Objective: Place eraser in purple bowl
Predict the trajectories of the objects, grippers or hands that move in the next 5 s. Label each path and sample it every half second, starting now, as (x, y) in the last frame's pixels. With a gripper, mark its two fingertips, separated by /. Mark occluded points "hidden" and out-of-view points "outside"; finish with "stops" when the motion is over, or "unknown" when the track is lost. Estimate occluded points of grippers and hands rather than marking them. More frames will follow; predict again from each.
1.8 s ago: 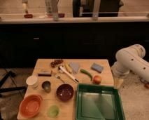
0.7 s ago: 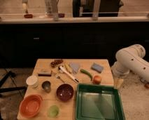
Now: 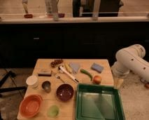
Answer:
robot's right gripper: (115, 87)/(111, 70) (115, 87)/(111, 70) (113, 84)/(111, 67) (105, 77)/(106, 61) (100, 76)/(101, 61) (100, 76)/(100, 61) (87, 77)/(87, 61) (78, 78)/(77, 62) (71, 78)/(71, 62) (69, 78)/(68, 62) (69, 78)/(68, 62)

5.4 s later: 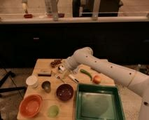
robot's right gripper: (62, 77)/(62, 62) (54, 78)/(53, 63) (51, 76)/(50, 62) (49, 77)/(50, 63) (49, 78)/(50, 64) (49, 77)/(51, 64) (48, 77)/(51, 64) (47, 77)/(50, 65) (46, 76)/(48, 67) (47, 73)/(47, 71) (46, 72)/(47, 70)

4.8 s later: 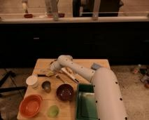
whiteboard eraser: (44, 73) (45, 72) (46, 70) (48, 65) (49, 65) (52, 66) (53, 68) (52, 69) (53, 72) (54, 76) (57, 80)
robot's right gripper: (47, 73)/(47, 71) (46, 71)/(47, 69) (48, 68)/(48, 67) (51, 64)/(51, 63) (53, 64)/(53, 62) (56, 64)/(56, 62) (56, 67)/(56, 65) (57, 67)/(56, 65) (55, 69)/(54, 68) (58, 73)/(57, 71) (60, 76)/(59, 74)

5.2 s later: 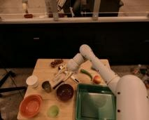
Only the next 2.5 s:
whiteboard eraser: (58, 82) (61, 85) (64, 87) (65, 88) stops
robot's right gripper: (62, 78)/(60, 76) (66, 82)/(64, 80) (68, 84)/(67, 82) (70, 85)/(69, 83) stops

